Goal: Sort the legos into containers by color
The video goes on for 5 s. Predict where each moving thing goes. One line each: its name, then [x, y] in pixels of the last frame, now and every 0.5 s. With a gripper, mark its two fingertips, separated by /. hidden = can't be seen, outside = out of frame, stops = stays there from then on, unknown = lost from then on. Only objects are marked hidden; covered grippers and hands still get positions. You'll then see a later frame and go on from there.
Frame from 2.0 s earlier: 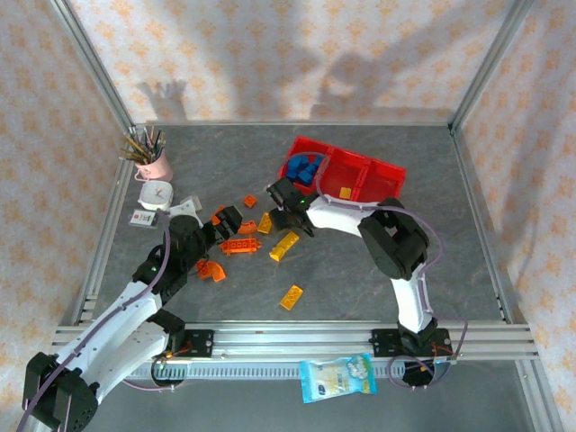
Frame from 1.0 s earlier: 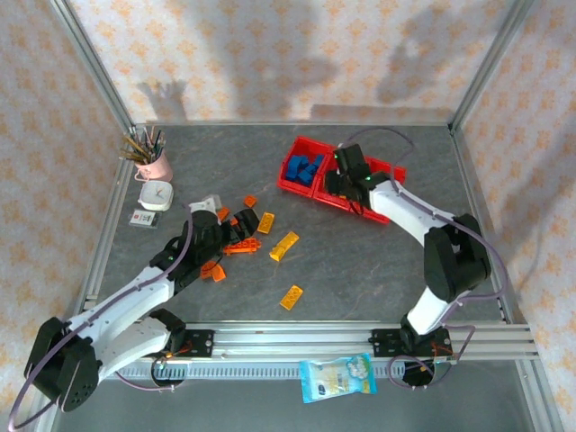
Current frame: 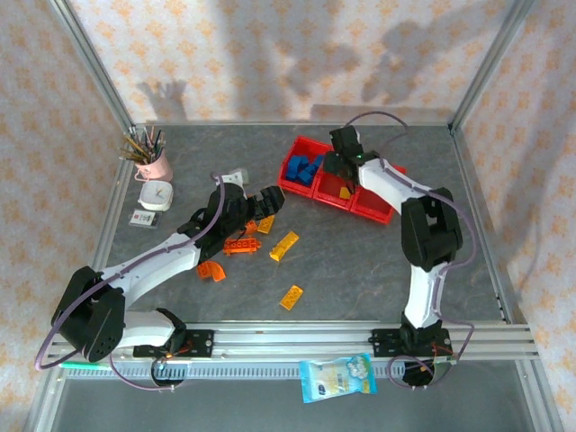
yellow rectangular brick: [288, 241] [288, 241] [288, 241] [288, 241] [288, 241] hidden hidden hidden [337, 183] hidden [336, 186]
robot's left gripper: [254, 201]/[277, 188] [240, 206]/[263, 193] [222, 221]/[245, 207] [220, 224]/[244, 210] [222, 225]/[245, 211] [222, 226]/[245, 212] [224, 226]/[247, 212] [237, 213]/[261, 200] [246, 199]/[270, 186] [245, 196]/[269, 183] [229, 206]/[253, 193]
robot's right gripper: [329, 165]/[344, 167] [306, 198]/[325, 199] [276, 231]/[300, 232] [280, 233]/[303, 238] [285, 237]/[306, 241] [299, 249]/[315, 251] [303, 249]/[311, 250] [321, 198]/[330, 199] [337, 166]/[347, 168] [331, 165]/[349, 168] [295, 202]/[319, 201]

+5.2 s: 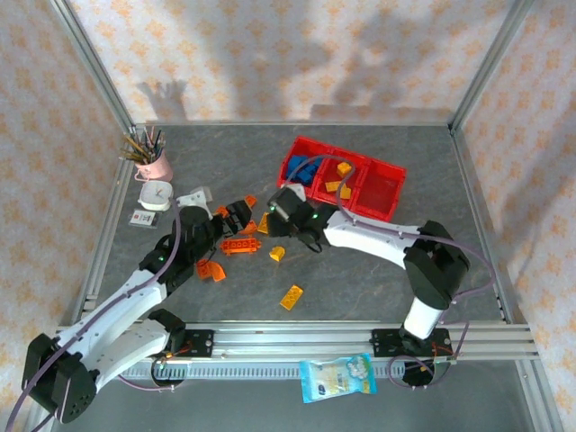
yellow rounded brick: [277, 254] hidden hidden hidden hidden hidden [339, 177] stops
robot's left gripper: [218, 216]/[242, 202] [205, 226]/[228, 210] [207, 228]/[230, 212] [207, 228]/[230, 212] [226, 219]/[249, 205] [245, 206]/[268, 193] [245, 202]/[267, 189] [227, 215]/[250, 202] [216, 225]/[238, 211] [215, 229]/[237, 214] [215, 230]/[237, 215]
robot's right gripper: [275, 225]/[300, 221] [265, 255]/[291, 251] [273, 254]/[288, 254] [278, 251]/[285, 251] [314, 198]/[321, 200] [336, 163]/[346, 166] [326, 166]/[344, 170] [289, 229]/[314, 229] [273, 273]/[303, 270] [284, 296]/[314, 293] [296, 301]/[315, 299]

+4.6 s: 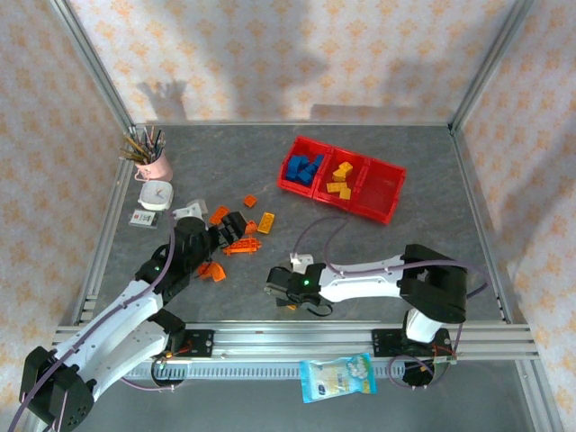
yellow rectangular brick: [292, 298] hidden hidden hidden hidden hidden [347, 180] [347, 180] [347, 180] hidden hidden
yellow rectangular brick: [265, 223] [265, 223] [265, 223] [265, 223] [265, 223] [265, 223] [265, 223] hidden hidden hidden [333, 177]
robot's left gripper: [215, 230]/[237, 214] [215, 230]/[237, 215] [218, 231]/[241, 216] [232, 209]/[255, 195] [237, 200]/[260, 186] [232, 200]/[254, 186] [216, 215]/[240, 201] [209, 220]/[233, 205] [210, 221]/[233, 206] [213, 222]/[237, 207] [226, 208]/[250, 195]
robot's right gripper: [286, 297]/[315, 294] [297, 301]/[312, 299] [303, 265]/[312, 266] [334, 176]/[343, 179] [332, 161]/[350, 164] [305, 183]/[327, 183] [266, 216]/[292, 215] [261, 220]/[283, 220] [271, 227]/[282, 226] [283, 197]/[291, 197] [334, 167]/[343, 169]

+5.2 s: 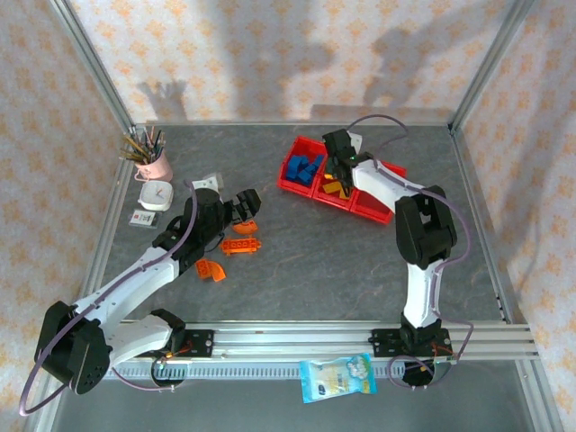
small orange square brick: hidden hidden [250, 201] [250, 201] hidden hidden hidden hidden hidden hidden [380, 196]
robot's left gripper: [228, 205]/[252, 191] [225, 205]/[249, 191] [211, 215]/[234, 201] [199, 220]/[223, 204] [197, 221]/[221, 204] [198, 221]/[222, 204] [199, 222]/[223, 205] [216, 217]/[239, 201] [247, 216]/[271, 204] [252, 205]/[276, 194] [241, 201]/[266, 189]
robot's right gripper: [333, 166]/[348, 170] [314, 171]/[334, 173] [269, 189]/[291, 187] [240, 197]/[263, 191] [242, 206]/[260, 198] [244, 205]/[255, 198] [248, 205]/[255, 201] [289, 189]/[297, 188] [367, 189]/[374, 191] [372, 180]/[387, 185] [334, 178]/[354, 180]

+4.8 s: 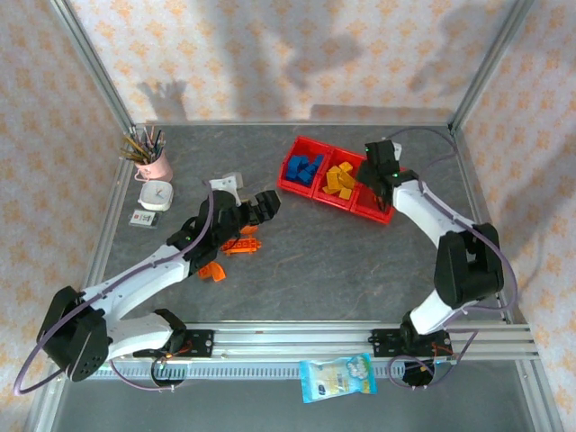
orange arch brick: [245, 226] [245, 226] [245, 226] [245, 227] [245, 228] [246, 227] [285, 216] [334, 202] [383, 188] [381, 187] hidden
robot's left gripper: [249, 202]/[273, 191] [227, 210]/[252, 198] [203, 222]/[228, 207] [194, 229]/[219, 212] [191, 230]/[215, 212] [191, 231]/[215, 212] [198, 229]/[221, 211] [225, 224]/[248, 209] [252, 211]/[276, 199] [252, 204]/[277, 193] [229, 209]/[253, 196]
robot's right gripper: [364, 173]/[381, 178] [297, 201]/[319, 197] [247, 220]/[268, 209] [232, 229]/[250, 215] [228, 228]/[244, 216] [230, 225]/[238, 218] [242, 220]/[248, 216] [316, 182]/[324, 182] [381, 168]/[388, 171] [370, 163]/[385, 170] [303, 177]/[325, 178]

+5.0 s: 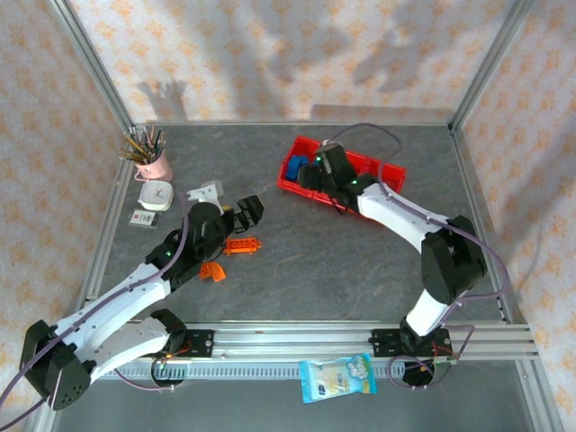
robot's left gripper: [229, 209]/[254, 196] [204, 224]/[228, 207] [189, 232]/[214, 214] [184, 232]/[209, 213] [183, 232]/[208, 213] [182, 232]/[207, 212] [182, 232]/[206, 212] [181, 231]/[206, 210] [180, 231]/[204, 210] [181, 231]/[205, 210] [199, 224]/[223, 206]
robot's right gripper: [304, 176]/[326, 178] [242, 213]/[264, 206] [217, 215]/[240, 205] [215, 227]/[235, 211] [214, 224]/[229, 209] [213, 221]/[220, 214] [213, 216]/[219, 210] [203, 207]/[222, 194] [204, 211]/[224, 198] [208, 209]/[222, 200] [266, 177]/[283, 173]

